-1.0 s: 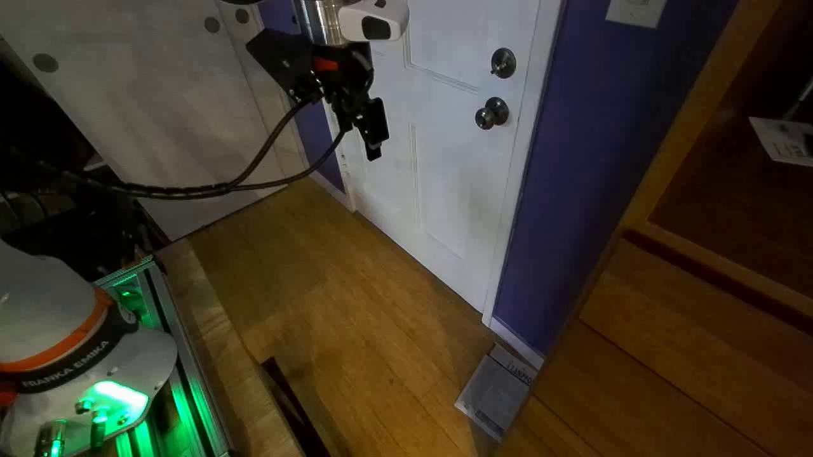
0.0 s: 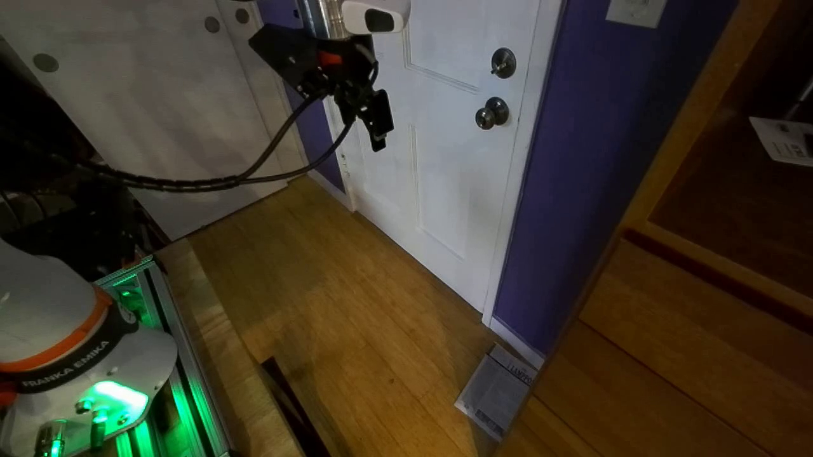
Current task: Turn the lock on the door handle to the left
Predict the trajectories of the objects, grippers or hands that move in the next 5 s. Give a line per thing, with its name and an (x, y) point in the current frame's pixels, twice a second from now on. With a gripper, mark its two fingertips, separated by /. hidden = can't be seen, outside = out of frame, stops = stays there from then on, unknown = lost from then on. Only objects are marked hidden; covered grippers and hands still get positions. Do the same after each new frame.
gripper: (379, 149)/(351, 125) (419, 108)/(386, 81) (423, 126)/(396, 95) (445, 146)/(420, 115) (447, 148)/(422, 116) (435, 149)/(415, 114) (456, 153)/(444, 117) (463, 139)/(458, 116) (467, 132)/(466, 124) (471, 129)/(471, 121) (472, 127)/(472, 125)

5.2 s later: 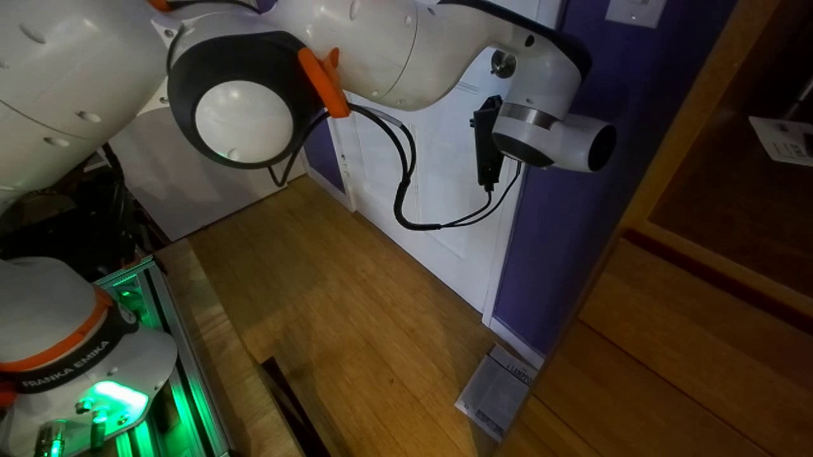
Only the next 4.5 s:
gripper: (472, 127)/(472, 125) (474, 129)/(473, 127) (476, 130)/(475, 128) (478, 131)/(476, 129) (480, 131)/(478, 130) (482, 130)/(481, 130) (487, 129)/(481, 128) (483, 129)/(458, 122) (474, 129)/(443, 110) (472, 114)/(439, 96)

